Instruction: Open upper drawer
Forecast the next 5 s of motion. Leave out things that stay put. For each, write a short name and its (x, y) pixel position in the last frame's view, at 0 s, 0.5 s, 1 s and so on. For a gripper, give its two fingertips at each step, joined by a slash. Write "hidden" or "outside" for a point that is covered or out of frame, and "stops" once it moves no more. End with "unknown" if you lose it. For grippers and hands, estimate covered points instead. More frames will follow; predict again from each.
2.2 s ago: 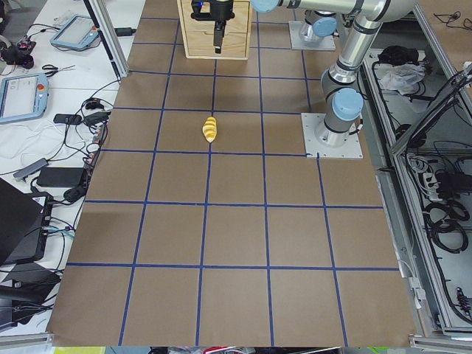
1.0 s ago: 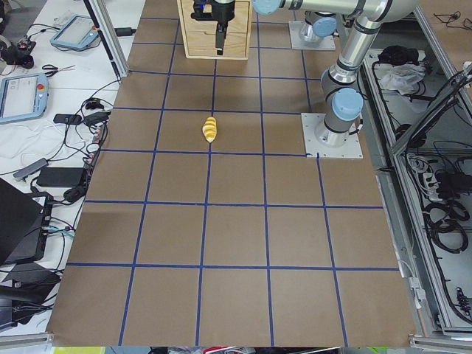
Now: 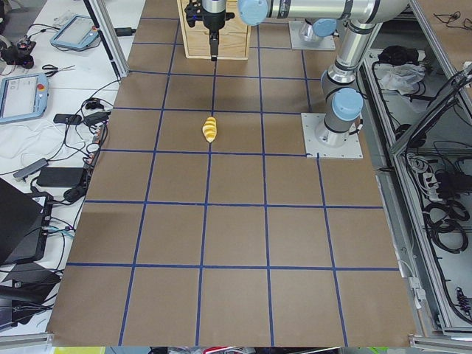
black robot gripper: (214, 60)/(215, 45) (209, 50)/(210, 35) (208, 43)/(209, 28) (210, 39)/(211, 24) (212, 35)/(213, 20) (212, 35)/(213, 20) (211, 36)/(212, 21) (211, 37)/(212, 21) (209, 40)/(210, 24) (206, 43)/(207, 26) (205, 45)/(206, 29)

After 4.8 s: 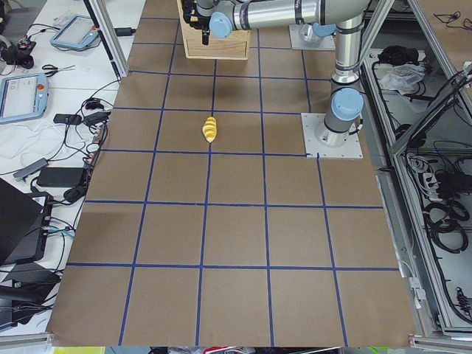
wooden drawer with black handle: (215, 10) (214, 12) (214, 14) (214, 17) (214, 20) (214, 22) (214, 25) (213, 27) stops
black robot gripper: (205, 44)/(206, 28) (205, 47)/(206, 30) (206, 49)/(206, 33) (206, 52)/(206, 35) (205, 55)/(206, 38) (204, 57)/(205, 40) (204, 60)/(205, 43) (205, 62)/(205, 45) (206, 54)/(207, 38) (208, 47)/(209, 32) (214, 47)/(215, 32)

